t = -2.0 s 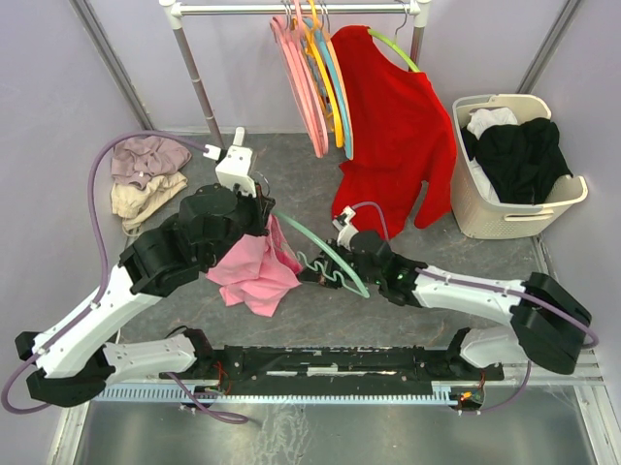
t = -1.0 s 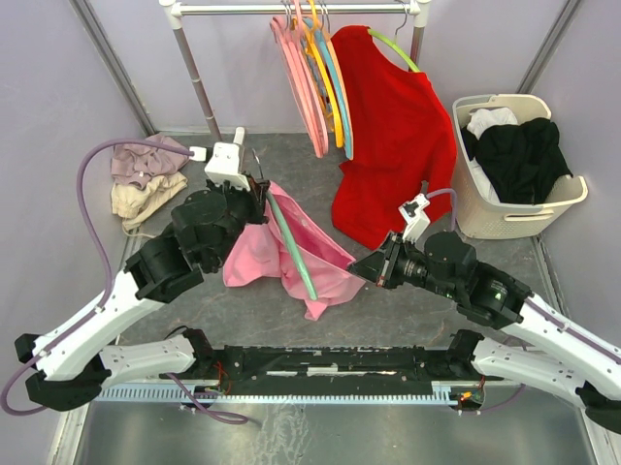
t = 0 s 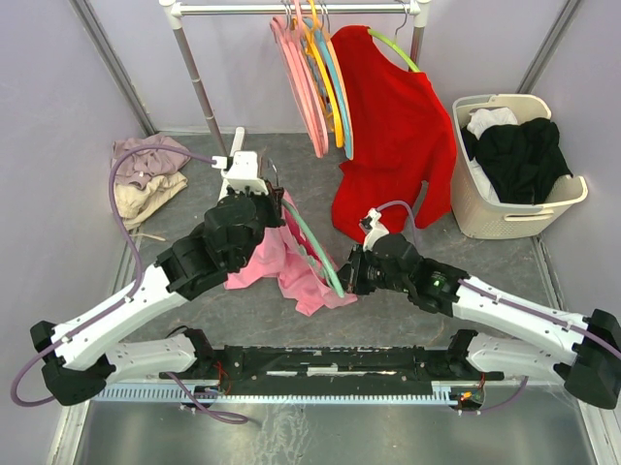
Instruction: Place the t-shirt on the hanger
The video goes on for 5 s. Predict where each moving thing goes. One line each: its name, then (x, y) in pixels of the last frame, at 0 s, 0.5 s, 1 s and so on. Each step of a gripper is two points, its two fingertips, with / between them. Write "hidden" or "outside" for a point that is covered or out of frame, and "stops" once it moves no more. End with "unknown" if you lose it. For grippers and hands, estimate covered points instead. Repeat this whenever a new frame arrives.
pink t-shirt: (285, 260) (285, 260) (288, 260) (293, 260) (296, 264) (304, 269) (310, 252) (309, 243) (313, 266) (311, 271) (307, 271)
mint green hanger: (285, 221) (289, 222) (288, 221) (285, 219) (290, 224) (294, 224) (286, 201) (281, 189) (292, 219) (302, 227) (311, 230)
robot's left gripper: (280, 188)/(280, 188) (284, 188)/(284, 188) (282, 188)/(282, 188) (273, 189)/(273, 189) (279, 194)/(279, 194) (281, 194)/(281, 194) (275, 170)/(275, 170) (258, 139)/(258, 139) (269, 189)/(269, 189) (283, 199)/(283, 199) (286, 195)/(286, 195)
robot's right gripper: (328, 283)/(328, 283) (327, 282)/(327, 282) (328, 281)/(328, 281) (344, 279)/(344, 279) (341, 273)/(341, 273) (352, 275)/(352, 275) (356, 244)/(356, 244) (364, 219)/(364, 219) (358, 266)/(358, 266) (363, 275)/(363, 275) (360, 283)/(360, 283)

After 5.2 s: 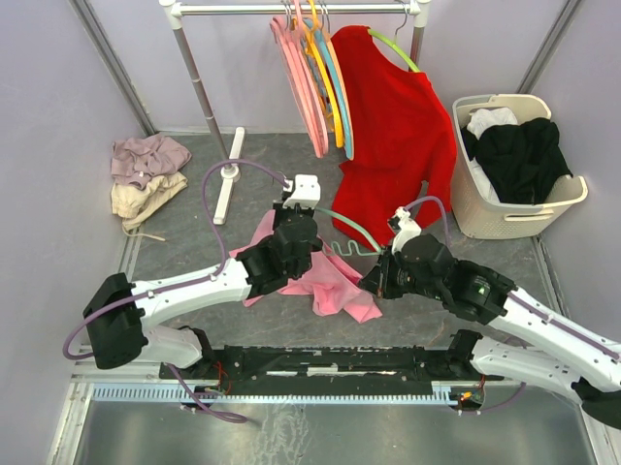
pink t-shirt: (306, 271) (308, 271) (320, 279) (332, 269) (341, 243) (337, 255) (329, 278) (328, 286) (329, 291) stops
mint green hanger: (314, 231) (317, 231) (323, 225) (320, 210) (307, 191) (306, 208) (315, 242) (333, 278) (355, 315) stops
robot's left gripper: (287, 195)/(287, 195) (290, 193)/(290, 193) (292, 198)/(292, 198) (292, 207)/(292, 207) (277, 159)/(277, 159) (287, 153)/(287, 153) (284, 202)/(284, 202) (290, 227)/(290, 227) (309, 242)/(314, 244) (289, 255)/(294, 256) (274, 261)/(280, 261)
robot's right gripper: (359, 284)/(359, 284) (360, 283)/(360, 283) (378, 273)/(378, 273) (395, 253)/(395, 253) (412, 196)/(412, 196) (404, 181)/(404, 181) (388, 262)/(388, 262) (388, 279)/(388, 279) (385, 287)/(385, 287) (379, 283)/(399, 278) (363, 317)/(379, 314)

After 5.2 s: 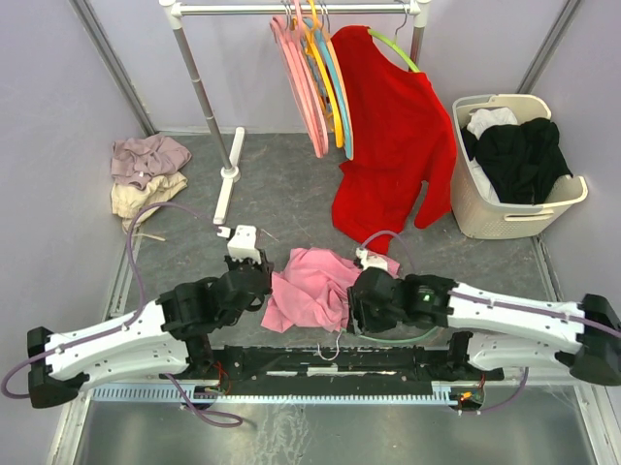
pink t-shirt: (323, 289) (326, 287) (327, 286) (327, 286) (324, 287) (306, 296) (299, 300) (301, 301) (305, 302) stops
mint green hanger: (353, 316) (353, 317) (353, 318) (353, 318) (352, 316) (345, 304) (342, 299) (345, 296) stops
robot's left gripper: (265, 262)/(271, 262) (253, 263)/(258, 263) (249, 264)/(254, 264) (249, 264)/(254, 264) (251, 265)/(256, 265) (252, 265)/(258, 265) (252, 265)/(258, 265) (253, 262)/(260, 263) (258, 261)/(265, 262) (296, 294)/(304, 297) (309, 305)/(317, 311)
robot's right gripper: (350, 328)/(365, 324) (328, 329)/(338, 327) (329, 334)/(338, 333) (334, 333)/(343, 332) (340, 332)/(340, 332) (340, 327)/(340, 327) (347, 321)/(347, 321) (342, 321)/(342, 321) (357, 312)/(357, 312) (361, 322)/(361, 322) (354, 319)/(354, 319)

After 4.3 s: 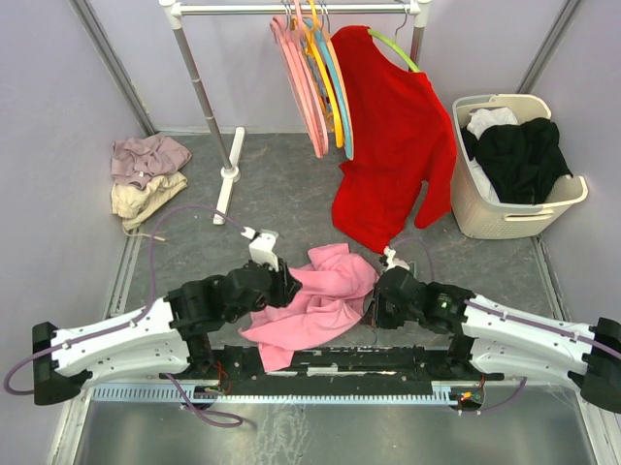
mint green hanger: (350, 298) (348, 295) (346, 297) (344, 300) (344, 301) (344, 302) (344, 300) (343, 292) (341, 291) (339, 289) (336, 284)
robot's left gripper: (293, 281)/(300, 283) (306, 301)/(314, 306) (318, 317)/(325, 323) (321, 323)/(328, 328) (319, 319)/(326, 325) (317, 316)/(324, 322) (305, 301)/(314, 306) (277, 265)/(287, 269) (279, 289)/(290, 293) (309, 310)/(317, 317) (315, 313)/(324, 322)
robot's right gripper: (363, 321)/(363, 321) (356, 321)/(356, 321) (357, 326)/(357, 326) (368, 334)/(374, 332) (366, 341)/(375, 337) (358, 336)/(362, 334) (358, 335)/(358, 335) (354, 320)/(354, 320) (358, 311)/(358, 311) (356, 310)/(356, 310) (349, 305)/(349, 305)

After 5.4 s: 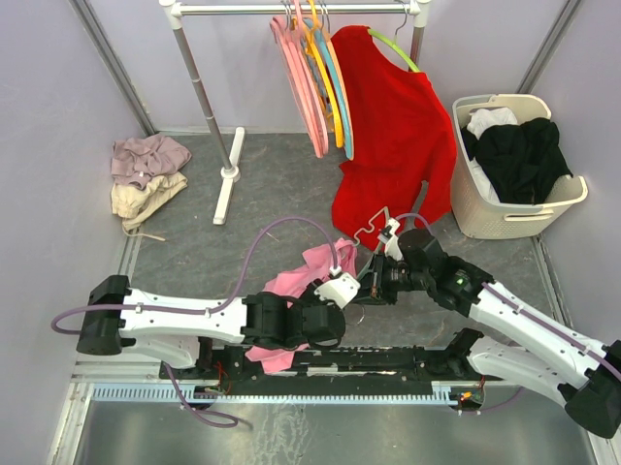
pink t-shirt: (299, 306) (299, 305) (298, 304) (297, 302) (296, 298) (292, 309) (287, 325) (287, 332) (288, 334) (291, 336) (293, 338)
mint green hanger: (334, 280) (333, 279) (333, 278) (331, 271) (330, 262) (329, 273) (329, 294) (329, 299) (330, 298) (328, 299) (326, 301)
robot's left gripper: (313, 301)/(323, 310) (306, 288)/(318, 298) (310, 292)/(321, 304) (311, 286)/(330, 305) (323, 288)/(324, 289) (329, 305)/(330, 306) (329, 332)/(330, 333) (331, 341)/(331, 342) stops
robot's right gripper: (345, 299)/(345, 299) (343, 294)/(343, 294) (343, 293)/(343, 293) (342, 293)/(342, 293) (341, 284)/(341, 284) (356, 285)/(367, 287) (384, 291)/(396, 291) (363, 276)/(373, 277) (350, 278)/(356, 278) (345, 289)/(346, 288) (369, 273)/(369, 273)

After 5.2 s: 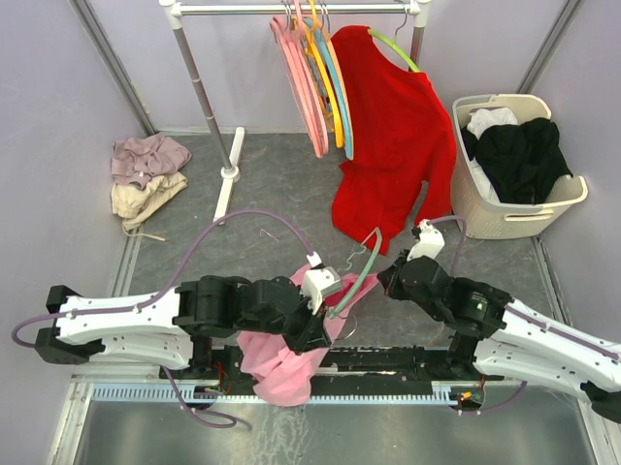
pink t-shirt: (294, 338) (296, 333) (295, 329) (290, 303) (287, 264) (287, 272) (289, 294) (283, 305) (275, 313) (279, 311) (291, 302)
mint green hanger: (325, 302) (325, 291) (325, 267) (313, 216) (305, 167) (304, 188) (306, 230) (296, 244) (281, 253) (279, 255) (285, 252)
pink hanger: (296, 85) (296, 85) (296, 85) (290, 84) (256, 77) stops
robot's left gripper: (329, 341)/(330, 342) (332, 335)/(333, 336) (337, 314)/(338, 315) (318, 237)/(319, 238) (317, 178)/(319, 178) (334, 240)/(335, 241) (322, 270)/(323, 270) (312, 282)/(313, 283) (295, 292)/(296, 293) stops
robot's right gripper: (380, 274)/(380, 274) (386, 283)/(404, 282) (378, 286)/(396, 284) (384, 282)/(403, 279) (379, 276)/(399, 272) (374, 283)/(396, 279) (351, 296)/(371, 291) (332, 297)/(350, 294) (331, 296)/(349, 293) (311, 293)/(318, 291) (343, 274)/(343, 274)

